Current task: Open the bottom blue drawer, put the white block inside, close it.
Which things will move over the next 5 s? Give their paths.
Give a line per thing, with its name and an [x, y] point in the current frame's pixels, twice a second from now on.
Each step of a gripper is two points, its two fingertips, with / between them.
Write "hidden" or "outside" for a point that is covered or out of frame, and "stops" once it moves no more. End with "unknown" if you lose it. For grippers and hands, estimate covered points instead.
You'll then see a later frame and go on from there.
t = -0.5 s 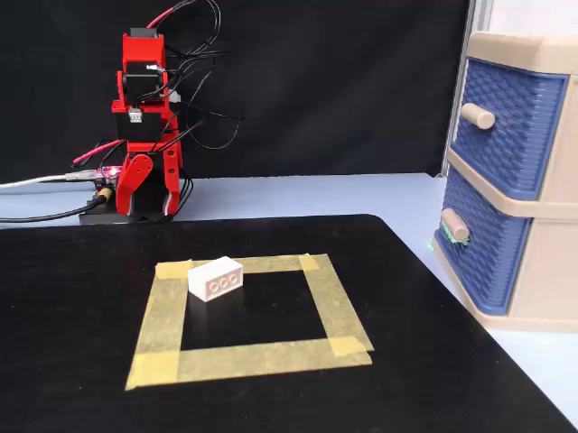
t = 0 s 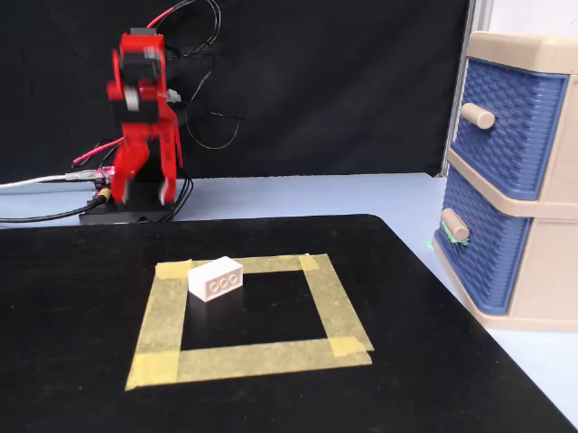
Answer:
white block: [216, 279] [216, 279] [216, 279] [216, 279] [216, 279] [216, 279] [216, 279] [216, 279] [216, 279] [232, 260] [320, 156]
blue drawer with green-marked handle: [506, 240] [506, 240] [506, 240] [501, 240] [480, 238] [459, 236] [442, 235] stops
red robot gripper: [119, 202]/[167, 202] [233, 221]/[267, 204] [346, 240]/[366, 207] [429, 256]/[439, 210] [388, 257]/[403, 216] [348, 259]/[367, 223] [294, 245]/[319, 222] [207, 193]/[239, 208] [197, 246]/[231, 266] [214, 256]/[251, 269] [297, 168]/[342, 156]

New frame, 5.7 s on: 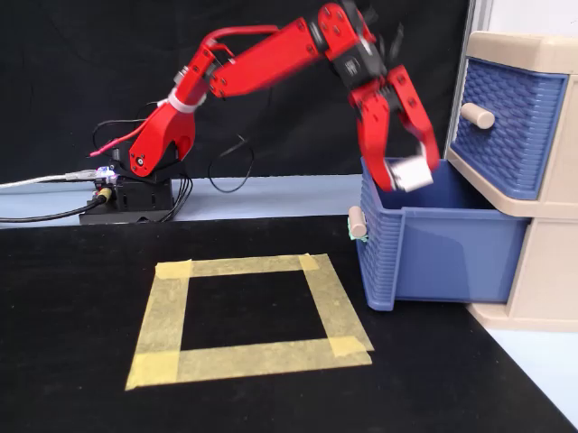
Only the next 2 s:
blue drawer with green-marked handle: [442, 235] [456, 235] [470, 236] [487, 238] [506, 240]
red robot gripper: [388, 189]/[433, 165] [370, 204]/[418, 187] [351, 219]/[402, 209] [281, 181]/[337, 173] [199, 131]/[260, 124]

